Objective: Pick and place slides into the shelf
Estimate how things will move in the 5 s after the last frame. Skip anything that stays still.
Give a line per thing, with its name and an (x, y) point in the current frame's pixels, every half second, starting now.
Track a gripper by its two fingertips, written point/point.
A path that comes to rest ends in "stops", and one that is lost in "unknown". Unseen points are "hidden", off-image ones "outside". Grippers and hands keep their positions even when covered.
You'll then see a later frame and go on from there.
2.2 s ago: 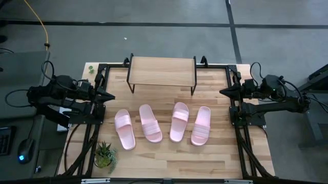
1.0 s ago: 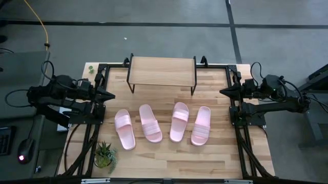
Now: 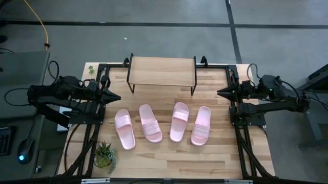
robot's left gripper: (122, 98)/(122, 98) (121, 98)/(121, 98) (122, 100)/(122, 100) (126, 96)/(126, 96) (132, 98)/(132, 99) (136, 100)/(136, 100) stops
robot's right gripper: (215, 94)/(215, 92) (207, 95)/(207, 90) (203, 96)/(204, 91) (196, 102)/(196, 98) (193, 111)/(194, 107) (190, 118)/(190, 114) (186, 126)/(186, 121) (178, 131)/(178, 124) (177, 128)/(178, 120) (181, 122)/(182, 116) (181, 123)/(182, 117)

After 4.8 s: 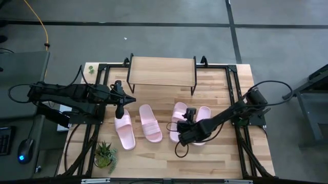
pink slide sandal: (179, 122) (179, 122) (179, 122) (179, 122) (178, 120) (177, 117) (176, 114) (177, 110) (179, 106) (181, 96) (180, 93)
robot's right gripper: (181, 122)/(182, 116) (180, 122)/(181, 116) (179, 118)/(181, 112) (180, 116)/(180, 115) (180, 115)/(180, 115) (178, 111)/(178, 111) (177, 107)/(177, 107) (178, 103)/(178, 103) (181, 97)/(181, 97) (183, 88)/(183, 88) (181, 84)/(181, 84)

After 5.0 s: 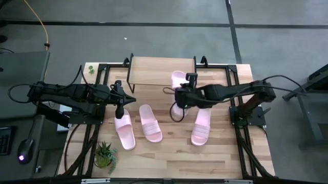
pink slide sandal: (180, 93) (181, 85) (182, 80) (183, 76) (182, 74) (184, 75) (186, 74) (187, 73) (189, 73) stops
robot's right gripper: (181, 84)/(181, 84) (182, 76)/(182, 76) (182, 71)/(182, 71) (184, 67)/(184, 67) (183, 67)/(183, 67) (185, 67)/(185, 67) (187, 67)/(187, 67) (189, 64)/(189, 64) (191, 66)/(191, 66) (193, 68)/(193, 64) (192, 69)/(193, 64)

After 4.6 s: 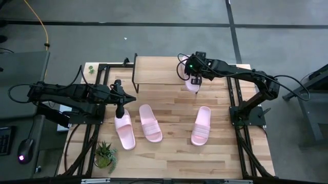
robot's left gripper: (136, 99)/(136, 99) (136, 99)/(136, 99) (136, 99)/(136, 99) (136, 99)/(136, 99) (136, 99)/(136, 99) (136, 99)/(136, 99) (136, 100)/(136, 100) (136, 107)/(136, 107) (134, 113)/(134, 114) (131, 119)/(131, 119) (126, 131)/(126, 131)
robot's right gripper: (193, 68)/(194, 64) (192, 70)/(193, 65) (191, 71)/(192, 66) (192, 73)/(193, 68) (193, 81)/(194, 76) (189, 93)/(191, 88) (183, 103)/(184, 97) (180, 107)/(181, 102) (179, 113)/(180, 107) stops

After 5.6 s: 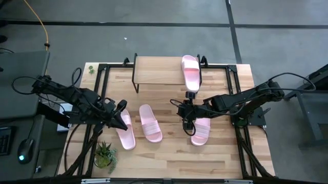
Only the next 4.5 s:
robot's left gripper: (127, 129)/(127, 129) (129, 128)/(129, 128) (128, 127)/(128, 128) (132, 124)/(132, 124) (127, 126)/(128, 126) (127, 128)/(127, 129) (126, 133)/(126, 133) (123, 130)/(123, 130) (118, 130)/(118, 130) (122, 132)/(122, 132)

